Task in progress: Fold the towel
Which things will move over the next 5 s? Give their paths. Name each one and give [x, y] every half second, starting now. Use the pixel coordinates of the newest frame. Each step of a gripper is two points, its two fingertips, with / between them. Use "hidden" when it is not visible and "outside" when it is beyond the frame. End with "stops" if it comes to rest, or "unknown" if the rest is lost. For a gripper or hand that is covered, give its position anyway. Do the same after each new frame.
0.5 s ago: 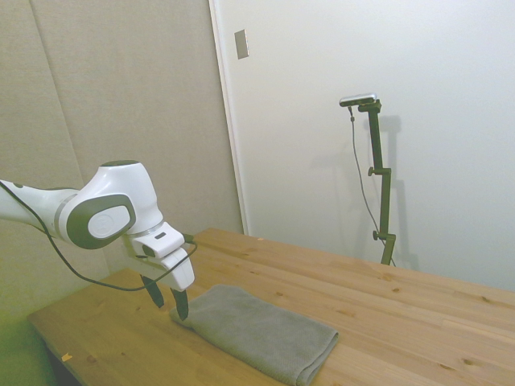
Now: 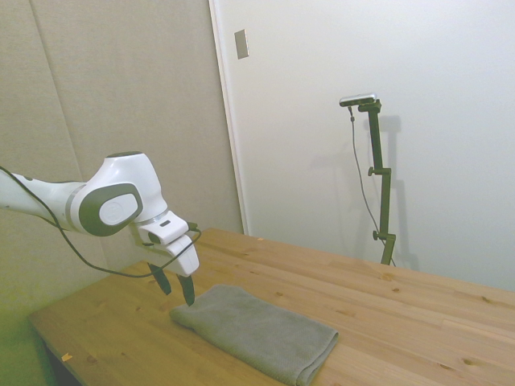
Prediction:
gray towel: [256, 332] [256, 332] [256, 332] [256, 332] [258, 333] [260, 332] [262, 328] [267, 327] [279, 332] [291, 337] [294, 343]
robot gripper: [168, 294]/[190, 306] [177, 296]/[195, 302] [186, 299]/[200, 299] [194, 301]/[206, 299] [201, 304]/[211, 305] [208, 304]/[212, 303] [214, 292]/[218, 292] [229, 291]/[232, 290] [255, 304]/[258, 305] [281, 317]/[284, 319] [291, 323]/[293, 325]

